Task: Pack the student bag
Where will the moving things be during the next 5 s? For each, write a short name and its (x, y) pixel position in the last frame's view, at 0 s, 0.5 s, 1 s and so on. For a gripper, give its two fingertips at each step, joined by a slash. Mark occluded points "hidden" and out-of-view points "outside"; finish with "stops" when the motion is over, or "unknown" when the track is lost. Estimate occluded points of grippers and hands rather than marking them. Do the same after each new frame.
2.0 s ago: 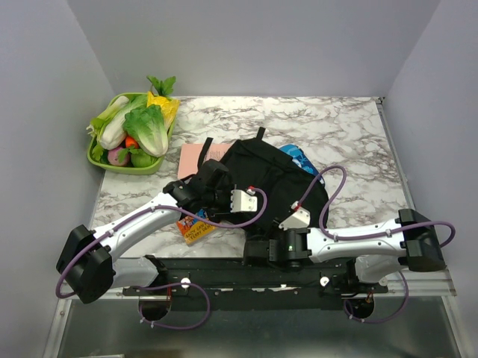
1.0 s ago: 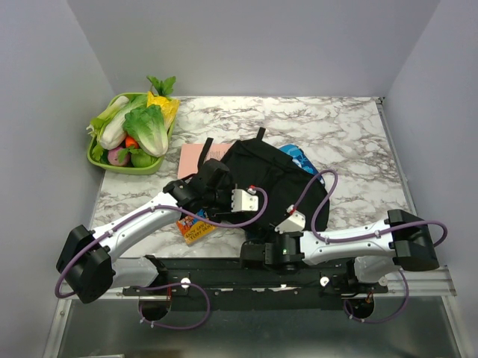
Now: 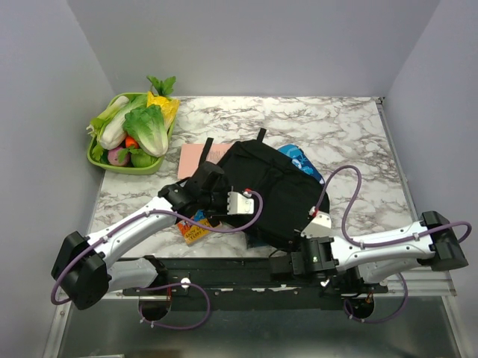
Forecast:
black backpack: (267, 192) (267, 192) (267, 192) (267, 192) (267, 193) (267, 194) (263, 196) (255, 199) (237, 203) stops
robot's left gripper: (230, 204)/(230, 206) (222, 193)/(223, 216) (243, 208)/(247, 229) (264, 217)/(265, 238) (273, 221)/(273, 238) (278, 222)/(278, 227) (269, 229)/(269, 229) (253, 236)/(253, 236) (225, 239)/(225, 239) (224, 236)/(219, 251) (237, 257)/(231, 272)
robot's right gripper: (293, 248)/(293, 248) (297, 247)/(297, 247) (286, 245)/(286, 245) (286, 246)/(286, 246) (290, 247)/(290, 247) (291, 248)/(291, 248) (301, 244)/(301, 244) (292, 241)/(292, 241) (259, 260)/(259, 260) (249, 270)/(249, 270) (246, 268)/(246, 268)

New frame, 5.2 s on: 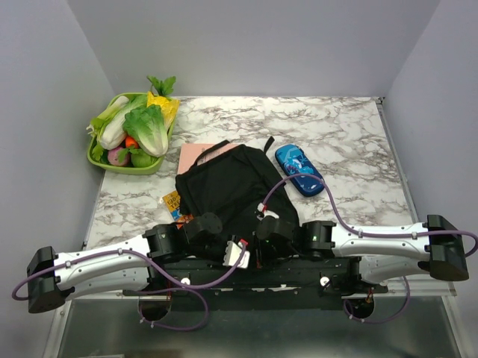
robot's left gripper: (240, 251)/(237, 265) (240, 260)/(240, 260) (231, 258)/(231, 258) (225, 257)/(225, 257) (219, 258)/(216, 264) (251, 231)/(250, 251) (260, 247)/(261, 267) (264, 259)/(264, 259) (260, 271)/(260, 271) (264, 238)/(261, 268) (244, 231)/(242, 257)
robot's right gripper: (247, 269)/(247, 269) (251, 265)/(251, 265) (261, 250)/(261, 250) (281, 246)/(281, 246) (294, 237)/(294, 237) (291, 234)/(291, 234) (287, 235)/(287, 235) (284, 232)/(284, 232) (291, 223)/(291, 223) (291, 222)/(294, 222) (288, 219)/(301, 221)

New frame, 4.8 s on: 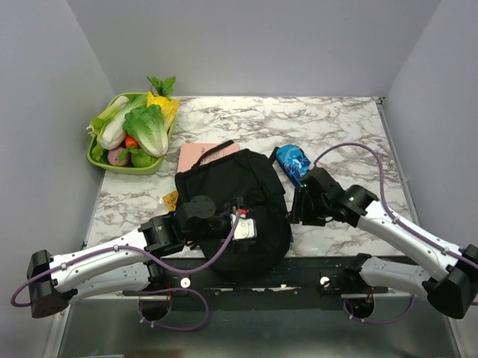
robot's left gripper: (253, 213)/(256, 241) (246, 245)/(239, 272) (248, 257)/(240, 276) (245, 248)/(245, 248) (251, 217)/(251, 217) (244, 219)/(244, 219) (242, 217)/(243, 222) (242, 214)/(242, 234) (242, 212)/(244, 242) (244, 220)/(245, 250) (238, 218)/(240, 229)
robot's right gripper: (289, 221)/(302, 222) (289, 229)/(302, 232) (287, 229)/(299, 232) (288, 228)/(297, 231) (285, 231)/(294, 233) (279, 231)/(288, 233) (276, 231)/(283, 233) (261, 222)/(261, 222) (258, 211)/(258, 211) (262, 205)/(262, 205) (264, 205)/(264, 205)

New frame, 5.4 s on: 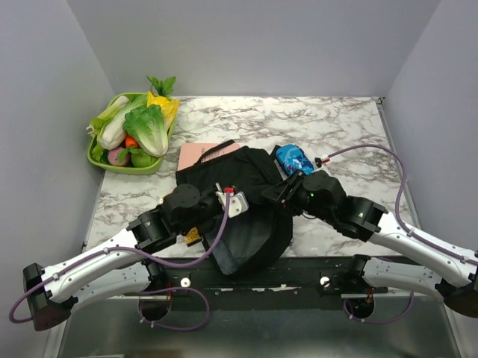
black backpack: (236, 207) (233, 185) (233, 173) (238, 172) (242, 171) (242, 170) (242, 170) (242, 169) (242, 169) (242, 167) (241, 161)
robot's left gripper: (238, 190)/(238, 190) (231, 122)/(231, 122) (215, 117)/(215, 117) (239, 115)/(239, 115) (234, 167)/(240, 182) (242, 196)/(244, 223) (238, 225)/(240, 247) (244, 220)/(256, 239) (243, 235)/(253, 249) (239, 227)/(253, 238) (247, 218)/(262, 226)
robot's right gripper: (265, 191)/(272, 197) (272, 202)/(281, 207) (268, 215)/(282, 220) (282, 227)/(297, 235) (290, 220)/(305, 229) (286, 220)/(301, 229) (285, 217)/(300, 226) (282, 212)/(295, 220) (283, 214)/(296, 222) (284, 215)/(297, 222) (278, 208)/(289, 215)

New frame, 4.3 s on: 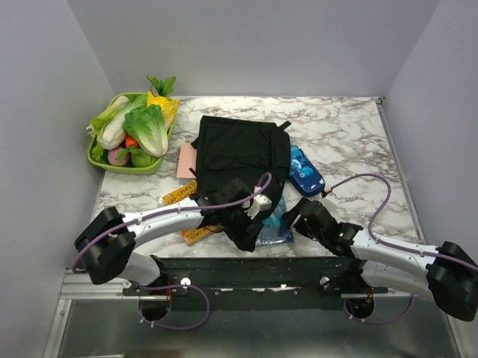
black backpack: (242, 169) (241, 163) (240, 157) (238, 152) (237, 148) stops
teal book: (267, 215) (268, 213) (272, 213) (277, 214) (271, 218) (272, 240) (272, 253) (272, 253) (266, 253) (262, 249) (263, 239)
robot's left gripper: (243, 236)/(254, 250) (244, 221)/(259, 230) (251, 218)/(263, 223) (259, 207)/(270, 212) (265, 198)/(276, 203) (278, 225)/(286, 230) (264, 180)/(274, 190) (237, 214)/(245, 225) (242, 225)/(250, 236) (242, 220)/(249, 231) (243, 214)/(252, 222)
robot's right gripper: (284, 215)/(296, 223) (280, 211)/(293, 219) (282, 209)/(290, 214) (282, 225)/(292, 227) (261, 223)/(270, 223) (255, 193)/(265, 193) (288, 227)/(304, 234) (296, 247)/(314, 257) (282, 253)/(298, 264) (279, 249)/(286, 256) (279, 239)/(286, 245)

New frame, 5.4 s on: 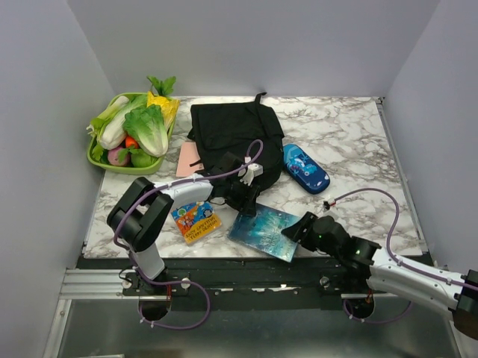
black backpack: (237, 148) (237, 147) (238, 146) (238, 146) (238, 146) (238, 146) (238, 146) (238, 146) (240, 150) (244, 157) (246, 160)
teal book: (266, 231) (266, 225) (276, 221) (287, 216) (291, 215) (291, 214) (290, 213) (284, 209) (275, 204) (269, 196) (267, 187)
robot's left gripper: (248, 209)/(258, 216) (246, 203)/(257, 210) (254, 180)/(265, 196) (244, 168)/(253, 188) (238, 155)/(248, 176) (242, 159)/(248, 175) (244, 155)/(248, 163) (247, 156)/(247, 156) (250, 141)/(250, 141) (253, 140)/(253, 140) (259, 145)/(259, 145)
robot's right gripper: (282, 230)/(291, 235) (281, 220)/(288, 225) (288, 203)/(290, 207) (299, 207)/(302, 210) (302, 208)/(306, 211) (303, 207)/(306, 210) (304, 207)/(307, 210) (296, 205)/(300, 208) (288, 196)/(291, 199) (283, 189)/(285, 194) (272, 172)/(274, 177)

